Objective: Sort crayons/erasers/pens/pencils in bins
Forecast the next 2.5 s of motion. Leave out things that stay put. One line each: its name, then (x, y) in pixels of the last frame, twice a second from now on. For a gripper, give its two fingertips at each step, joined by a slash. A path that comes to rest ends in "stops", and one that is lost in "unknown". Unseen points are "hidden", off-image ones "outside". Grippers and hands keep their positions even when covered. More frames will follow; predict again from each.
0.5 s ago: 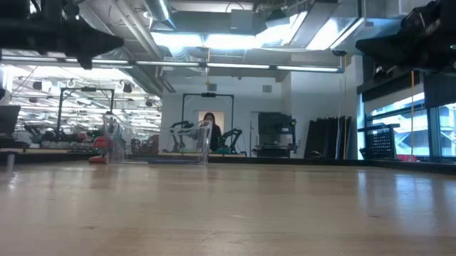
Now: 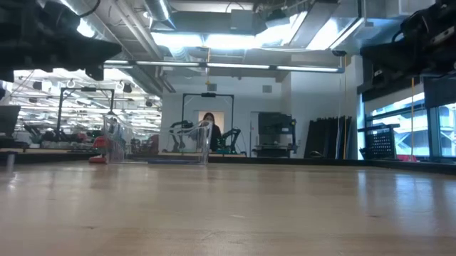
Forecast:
robot's right gripper: (360, 52)/(360, 53) (360, 61)/(359, 62) stops

